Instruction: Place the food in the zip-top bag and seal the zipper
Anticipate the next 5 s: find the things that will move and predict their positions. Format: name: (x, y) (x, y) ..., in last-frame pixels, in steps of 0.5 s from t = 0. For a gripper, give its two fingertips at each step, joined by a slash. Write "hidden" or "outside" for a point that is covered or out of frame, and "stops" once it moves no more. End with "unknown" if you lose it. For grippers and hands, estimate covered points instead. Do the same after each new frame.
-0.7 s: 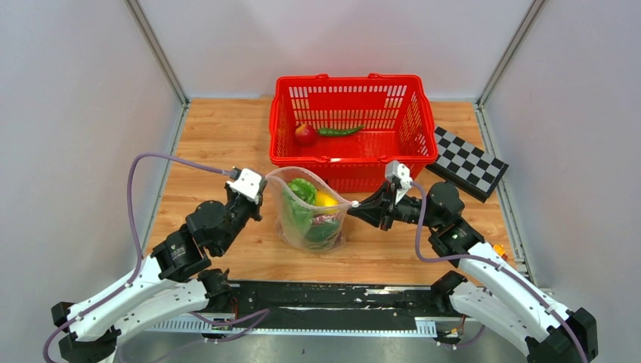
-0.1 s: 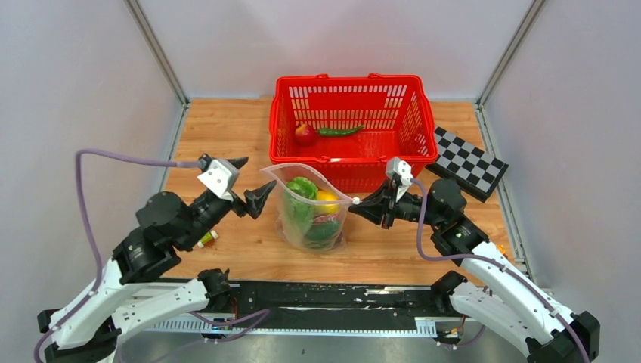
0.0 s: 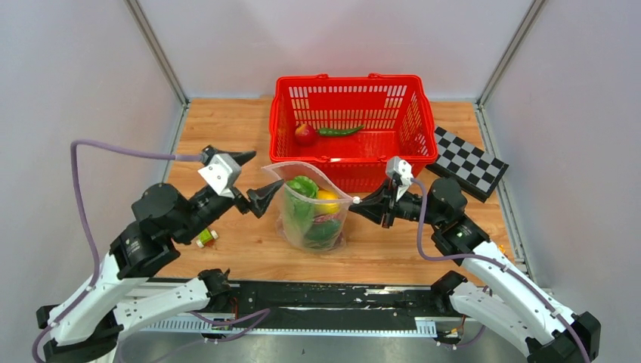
clear zip-top bag of vegetables: (311, 207) (313, 208) (314, 210) (314, 211) (315, 211) (320, 212) (320, 214) (320, 214) (320, 214) (323, 217) (329, 225)
robot's left gripper: (260, 154)/(286, 180) (351, 184)/(357, 219) (363, 194)/(363, 213) (355, 202)/(354, 213) (354, 207)/(354, 207) (345, 202)/(345, 202) (341, 196)/(341, 196) (340, 195)/(340, 195) (341, 197)/(341, 197) (339, 198)/(339, 198) (330, 196)/(330, 196)
robot's right gripper: (349, 206)/(349, 206) (350, 207)/(350, 206) (348, 212)/(349, 211) (348, 213)/(349, 213) (349, 213)/(349, 212) (352, 210)/(352, 209) (343, 223)/(346, 207) (342, 213)/(348, 194) (341, 205)/(344, 195) (340, 203)/(340, 202) (350, 202)/(350, 201)

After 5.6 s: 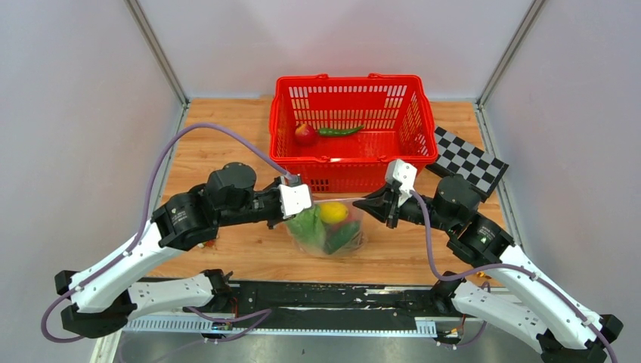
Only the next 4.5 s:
clear zip-top bag of vegetables: (325, 226) (327, 224) (331, 220) (334, 217) (333, 207) stops
robot's left gripper: (306, 202)/(306, 202) (294, 200)/(294, 200) (283, 199)/(283, 199) (274, 198)/(274, 198) (265, 178)/(281, 202) (259, 167)/(282, 193) (257, 165)/(283, 191) (240, 179)/(271, 193) (227, 192)/(259, 196) (216, 202)/(245, 194)
robot's right gripper: (354, 201)/(355, 200) (358, 195)/(359, 195) (367, 186)/(367, 185) (370, 185)/(371, 185) (370, 180)/(371, 179) (366, 165)/(369, 163) (366, 162)/(385, 154) (389, 176)/(417, 174) (389, 190)/(417, 190) (416, 188)/(445, 196)

